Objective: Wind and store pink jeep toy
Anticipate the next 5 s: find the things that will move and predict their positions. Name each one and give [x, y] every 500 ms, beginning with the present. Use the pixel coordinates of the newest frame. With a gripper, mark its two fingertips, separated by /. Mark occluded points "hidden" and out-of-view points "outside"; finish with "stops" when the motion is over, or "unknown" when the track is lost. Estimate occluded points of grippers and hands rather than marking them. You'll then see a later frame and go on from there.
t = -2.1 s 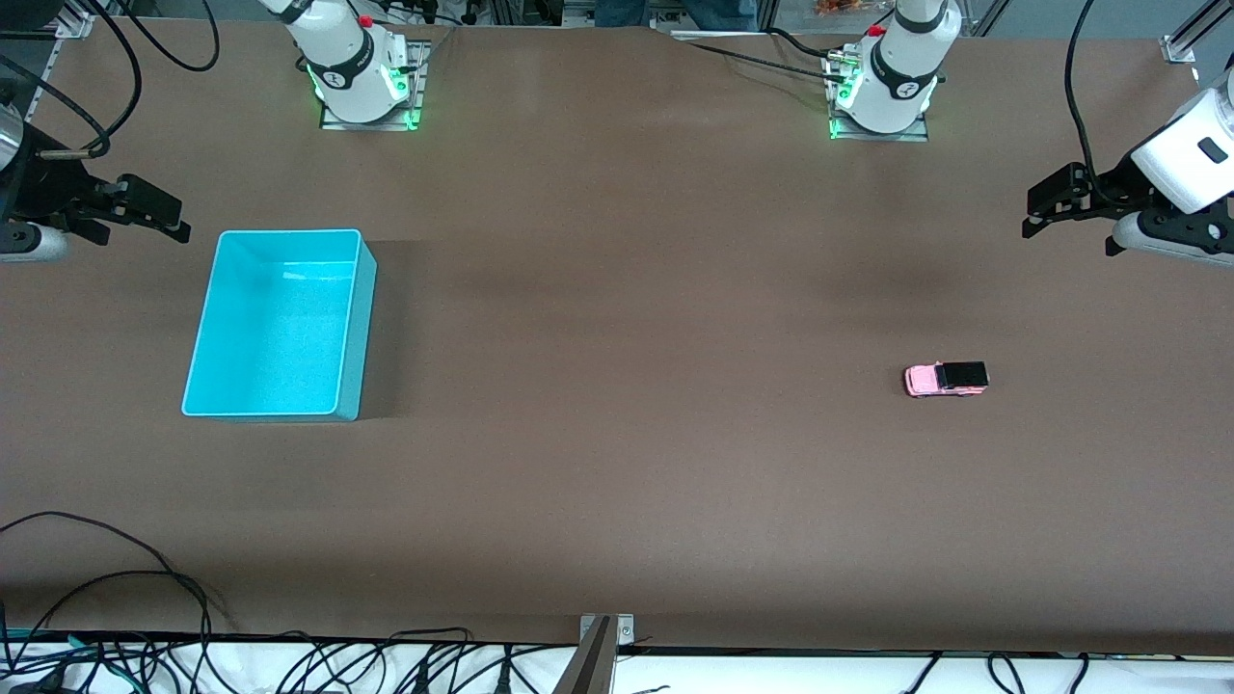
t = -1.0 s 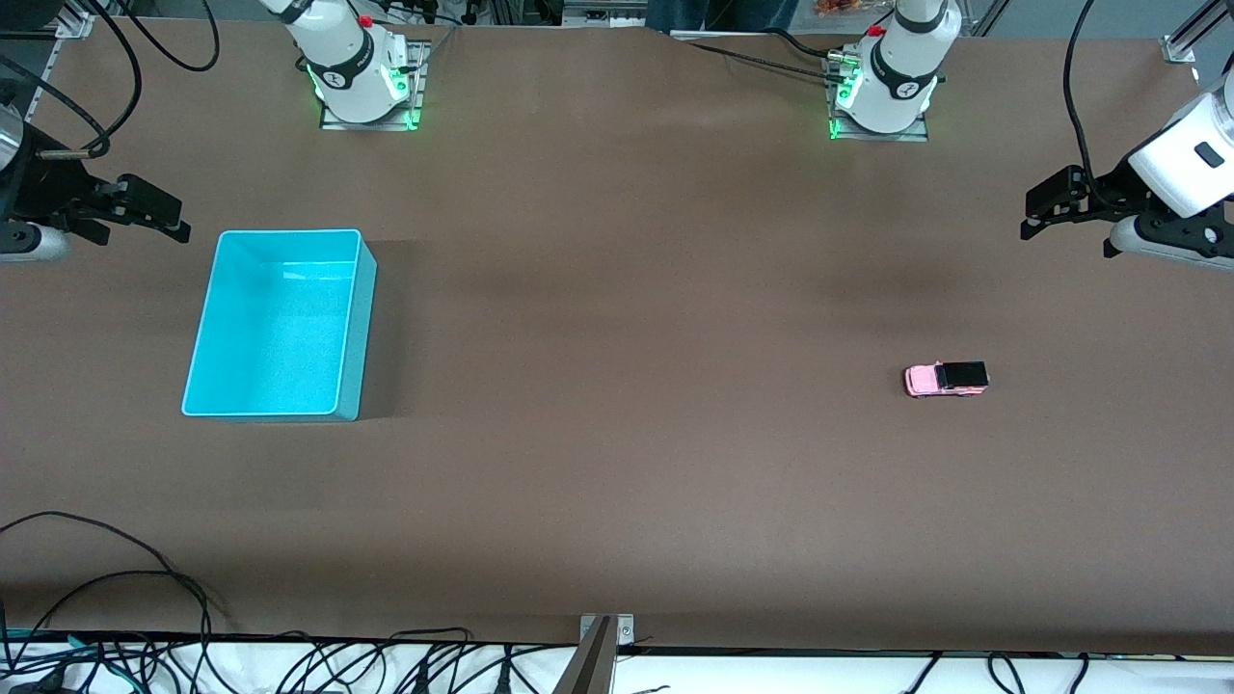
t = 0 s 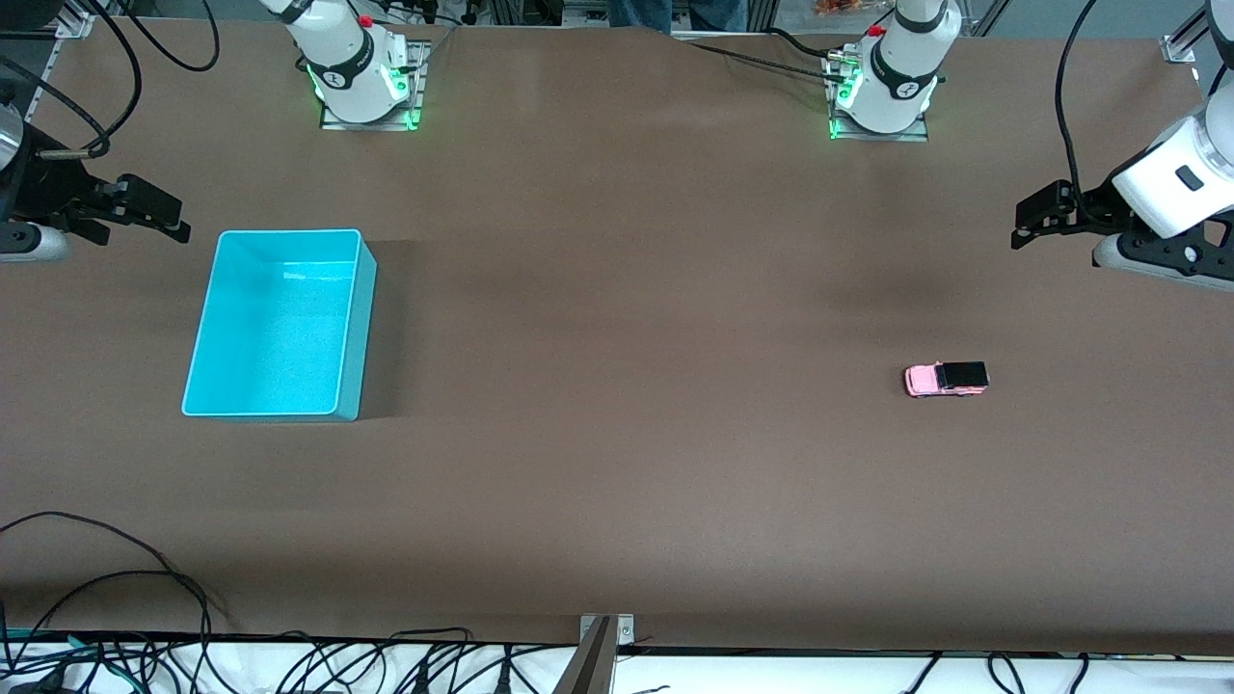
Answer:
pink toy jeep: [947, 380] [947, 380] [947, 380] [947, 380] [947, 380] [947, 380] [946, 380] [944, 382] [946, 382] [980, 383] [1042, 378]
robot's left gripper: [1016, 242]/[1090, 258] [1026, 260]/[1100, 289] [1019, 273]/[1075, 321] [1009, 332]/[1039, 389] [987, 354]/[1001, 409] [967, 359]/[974, 410] [959, 359]/[964, 408] [954, 372]/[956, 398] [952, 372]/[954, 398] [994, 372]/[997, 398] [1063, 368]/[1068, 393]

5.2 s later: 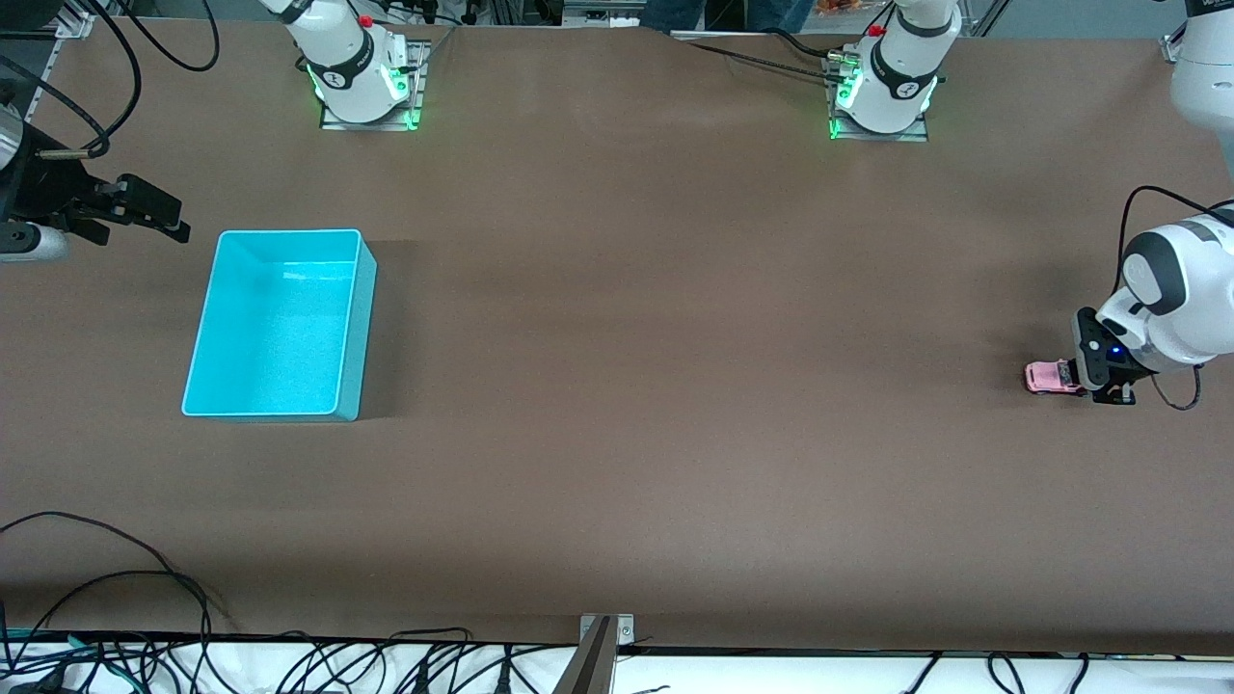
pink toy jeep: [1066, 376] [1074, 366] [1046, 365] [967, 368] [834, 374] [666, 379] [492, 383] [395, 386] stops
robot's left gripper: [1079, 365]/[1084, 391] [1091, 343]/[1095, 377] [1168, 330]/[1175, 386] [1133, 357]/[1150, 418] [1107, 373]/[1133, 436] [1091, 382]/[1121, 447] [1070, 326]/[1117, 387] [1042, 297]/[1098, 345] [1010, 272]/[1080, 297] [1019, 242]/[1090, 263] [1024, 248]/[1093, 266]
robot's right gripper: [109, 237]/[182, 235] [109, 237]/[182, 235] [109, 237]/[182, 235] [109, 237]/[182, 235] [109, 237]/[182, 235] [109, 237]/[182, 235] [109, 237]/[182, 235] [109, 237]/[182, 235] [112, 236]/[185, 234] [174, 275]/[243, 252] [244, 339]/[288, 286]

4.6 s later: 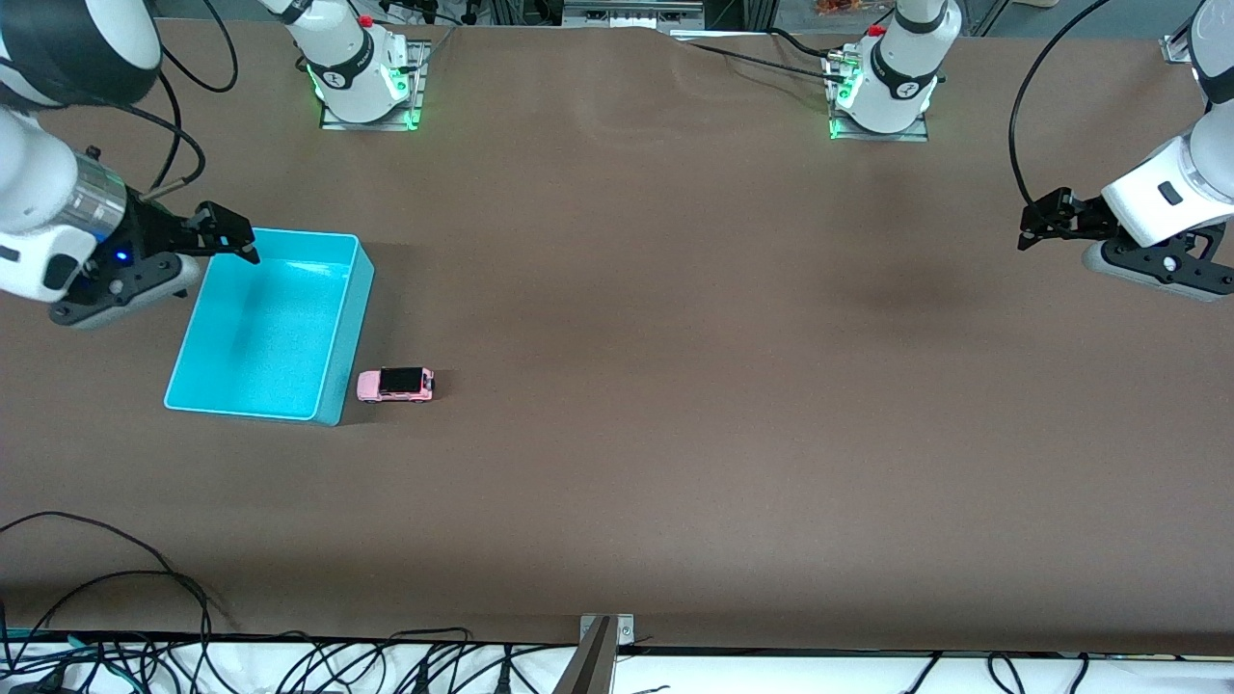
pink toy jeep: [395, 386] [395, 386] [395, 386] [395, 386] [395, 384] [394, 381] [375, 378] [312, 328] [250, 278] [231, 258] [278, 281]
robot's left gripper: [1024, 242]/[1095, 263] [1023, 250]/[1093, 265] [1036, 253]/[1109, 266] [1046, 253]/[1121, 266] stops
robot's right gripper: [184, 289]/[251, 258] [264, 349]/[301, 293] [353, 386]/[366, 331] [385, 390]/[390, 339] [394, 400]/[399, 352] [398, 393]/[400, 366] [381, 399]/[384, 370] [313, 345]/[320, 311] [221, 240]/[233, 203] [225, 281]/[232, 249] [278, 295]/[282, 267]

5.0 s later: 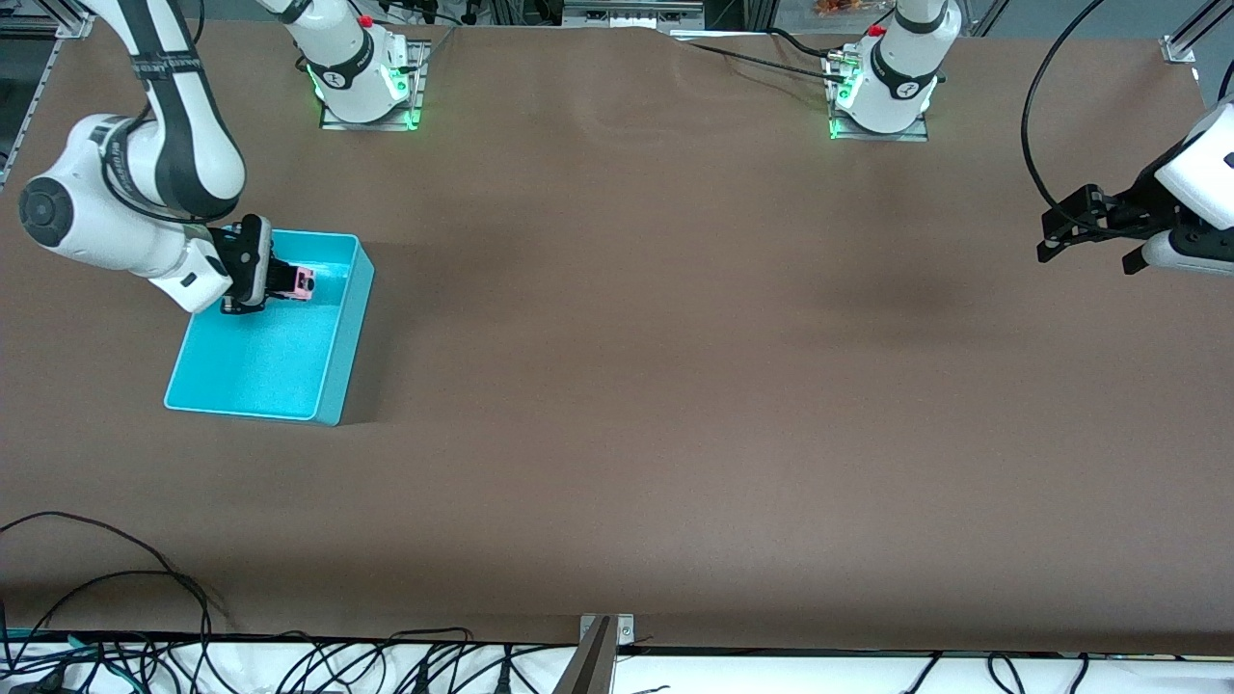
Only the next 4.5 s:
pink toy jeep: [278, 281] [285, 293] [291, 303] stops
robot's right gripper: [278, 295]/[282, 267] [289, 307]/[292, 280] [289, 318]/[294, 283] [265, 341]/[277, 292] [196, 347]/[237, 295] [135, 293]/[203, 273] [83, 251]/[162, 245] [79, 196]/[157, 191] [89, 239]/[166, 234] [85, 240]/[163, 236]

